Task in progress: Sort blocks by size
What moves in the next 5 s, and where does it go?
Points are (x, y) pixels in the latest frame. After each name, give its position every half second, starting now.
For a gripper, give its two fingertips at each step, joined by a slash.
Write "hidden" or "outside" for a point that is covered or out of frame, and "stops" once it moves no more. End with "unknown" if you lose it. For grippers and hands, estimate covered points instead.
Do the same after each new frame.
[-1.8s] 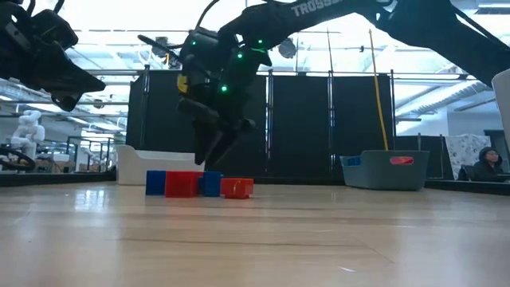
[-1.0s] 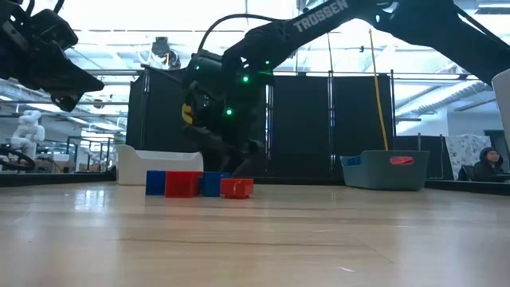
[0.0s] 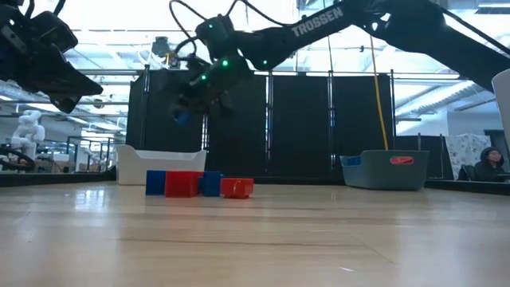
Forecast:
small blue block: (182, 116) (186, 126) hidden hidden hidden hidden hidden hidden hidden hidden hidden
small red block: (194, 183) (194, 183) (194, 183) (194, 183) (194, 183) (194, 183) (179, 162) (160, 128) (175, 147) hidden hidden
small blue block: (206, 185) (206, 185) (206, 185) (208, 184) (217, 178) (246, 184) (253, 186) stops
robot's left gripper: (100, 92)/(100, 92) (100, 92)/(100, 92) (99, 95)/(99, 95) (99, 96)/(99, 96) (98, 96)/(98, 96) (96, 97)/(96, 97) (96, 98)/(96, 98) stops
robot's right gripper: (175, 105)/(179, 106) (176, 119)/(181, 121) (163, 110)/(178, 119) (184, 150)/(192, 153) (186, 166)/(188, 160) (200, 175)/(201, 173) (185, 149)/(186, 148) (167, 110)/(169, 110) (174, 127)/(188, 131) (163, 120)/(172, 123) (176, 156)/(182, 152)

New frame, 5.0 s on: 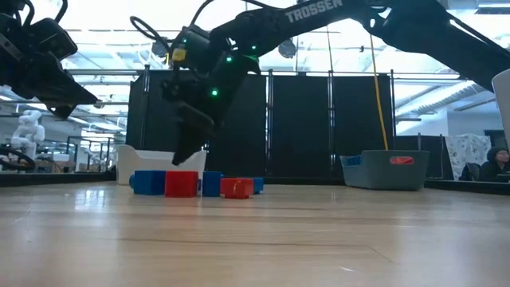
small blue block: (192, 184) (192, 184) hidden hidden (182, 121) hidden hidden hidden hidden hidden hidden
small red block: hidden hidden hidden hidden hidden hidden hidden hidden (168, 177) (171, 154) (180, 136)
robot's right gripper: (176, 156)/(182, 152) (185, 182)/(191, 174) (188, 185)/(191, 182) (158, 141)/(164, 139) (175, 122)/(183, 124) (160, 118)/(178, 126) (152, 145)/(174, 147) (151, 173)/(175, 171) (162, 181)/(169, 180) (154, 129)/(160, 129) (172, 122)/(185, 127)

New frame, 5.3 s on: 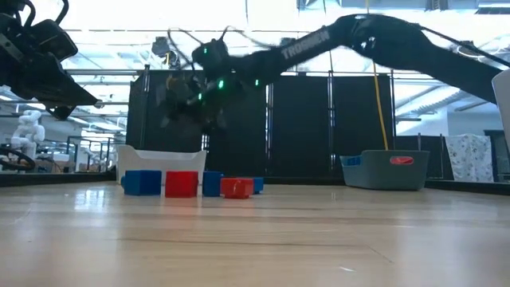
small blue block: (253, 186) (253, 186) (253, 186) (253, 186) (252, 186) (248, 186) (198, 135) (192, 116) (184, 136) hidden hidden
robot's right gripper: (163, 116)/(180, 124) (235, 130)/(245, 129) (245, 157)/(253, 153) (236, 167)/(250, 163) (248, 192)/(258, 186) (243, 189)/(248, 186) (190, 129)/(198, 130) (187, 105)/(194, 108) (178, 126)/(185, 129) (165, 119)/(184, 129) (131, 132)/(155, 141)

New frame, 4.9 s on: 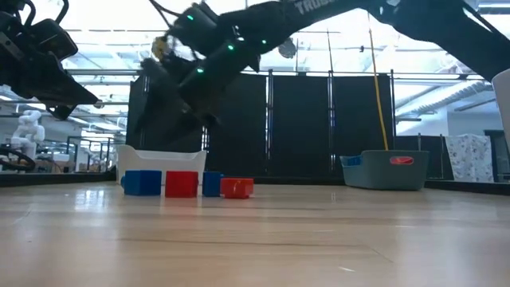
large blue block: (142, 183) (142, 183) (155, 183) (158, 181) (218, 110) hidden hidden hidden hidden hidden hidden
large red block: (182, 184) (182, 184) (182, 184) (183, 184) (189, 185) stops
robot's right gripper: (139, 123)/(161, 135) (132, 144)/(160, 143) (127, 189)/(158, 185) (143, 194)/(155, 192) (183, 97)/(192, 97) (333, 21)/(340, 24) outside outside outside (320, 67)/(334, 59) (321, 97)/(332, 99)

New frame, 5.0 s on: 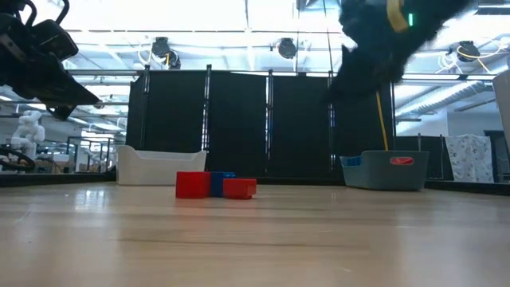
small red block with yellow mark: (239, 188) (239, 188) (239, 188) (242, 188) (242, 188) (223, 148) (190, 128) (170, 136) hidden hidden hidden
robot's right gripper: (321, 97)/(332, 99) (273, 128)/(285, 132) (230, 180)/(247, 176) (233, 184)/(251, 181) (241, 187)/(249, 186) (222, 144)/(230, 142) (190, 117)/(198, 118) (165, 128)/(174, 129) (169, 115)/(190, 115) (206, 124)/(215, 119) (214, 133)/(203, 120)

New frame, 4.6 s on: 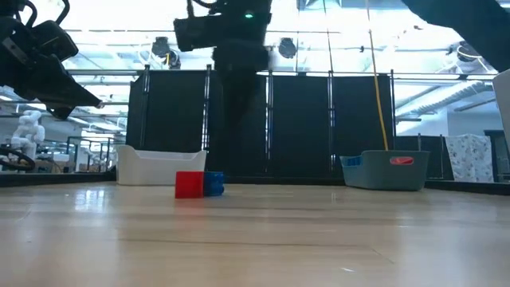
small blue block: (212, 183) (212, 183) (212, 183) (211, 183) (203, 177) (177, 130) (185, 125) (186, 136) (182, 158) stops
large red block: (189, 184) (189, 184) (189, 184) (188, 184) (159, 184) (153, 184) stops
robot's right gripper: (229, 124)/(228, 116) (214, 134)/(203, 122) (219, 175)/(208, 161) (217, 192)/(211, 184) (207, 183)/(207, 179) (174, 128)/(179, 126) (186, 110)/(191, 111) (177, 116)/(190, 119) (160, 102)/(172, 108) (140, 127)/(153, 129) (131, 156)/(154, 154)

